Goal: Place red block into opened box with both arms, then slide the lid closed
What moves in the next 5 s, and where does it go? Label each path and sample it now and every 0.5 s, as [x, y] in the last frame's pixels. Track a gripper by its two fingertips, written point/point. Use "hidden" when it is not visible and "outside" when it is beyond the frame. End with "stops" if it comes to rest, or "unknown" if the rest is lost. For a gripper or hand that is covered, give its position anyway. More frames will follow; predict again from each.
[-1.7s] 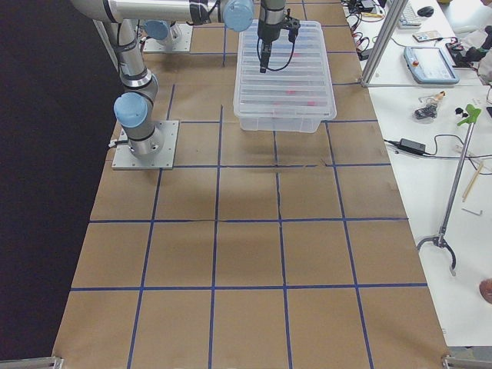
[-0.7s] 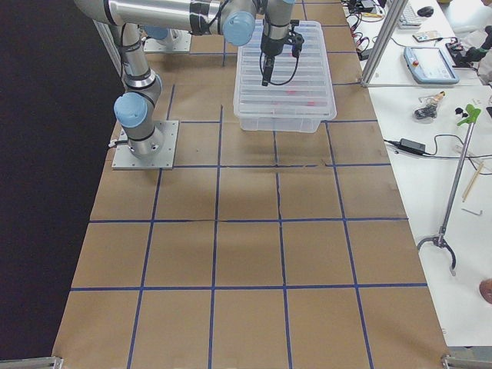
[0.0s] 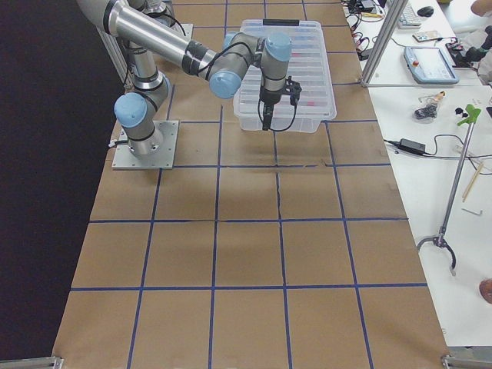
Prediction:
clear plastic lid: [283, 66] [283, 71] [283, 75] [284, 80] [284, 86] [284, 92] [284, 98] stops
right gripper: [266, 130]/[267, 124] [269, 136]/[270, 129] [272, 141]/[272, 135] [275, 147]/[275, 141] [275, 155]/[275, 148] [276, 162]/[276, 155] [276, 163]/[276, 156] [279, 128]/[280, 122] [282, 93]/[283, 88] [281, 80]/[282, 75] [279, 74]/[279, 70]

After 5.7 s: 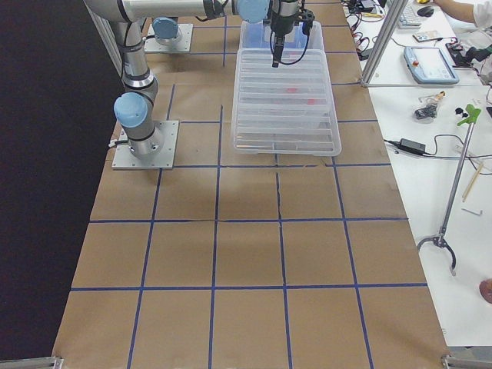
right gripper: [275, 67]/[276, 63] [275, 67]/[276, 63] [276, 69]/[277, 65] [278, 73]/[279, 69] [280, 77]/[280, 73] [282, 89]/[282, 84] [282, 133]/[284, 128] [282, 160]/[285, 154] [281, 167]/[283, 161] [280, 173]/[282, 167] [279, 172]/[280, 165]
left gripper: outside outside outside outside outside [267, 29]/[274, 29] [271, 43]/[278, 43] [271, 44]/[280, 44] [265, 31]/[279, 30] [260, 17]/[278, 16] [257, 8]/[278, 8]

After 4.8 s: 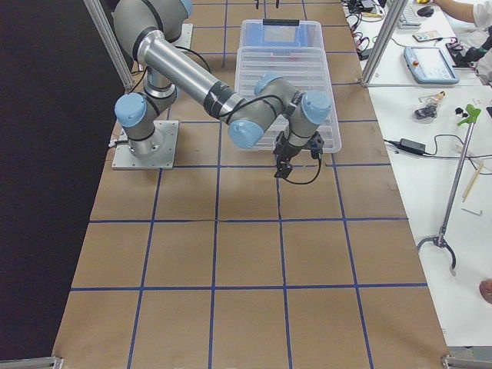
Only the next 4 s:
clear plastic lid: [284, 95] [284, 84] [283, 73] [282, 64] stops
right gripper: [280, 178]/[281, 171] [278, 163]/[279, 156] [277, 148]/[278, 142] [276, 135]/[277, 129] [275, 127]/[277, 122] [274, 106]/[275, 100] [272, 82]/[273, 77] [268, 66]/[269, 62] [264, 63]/[264, 59]

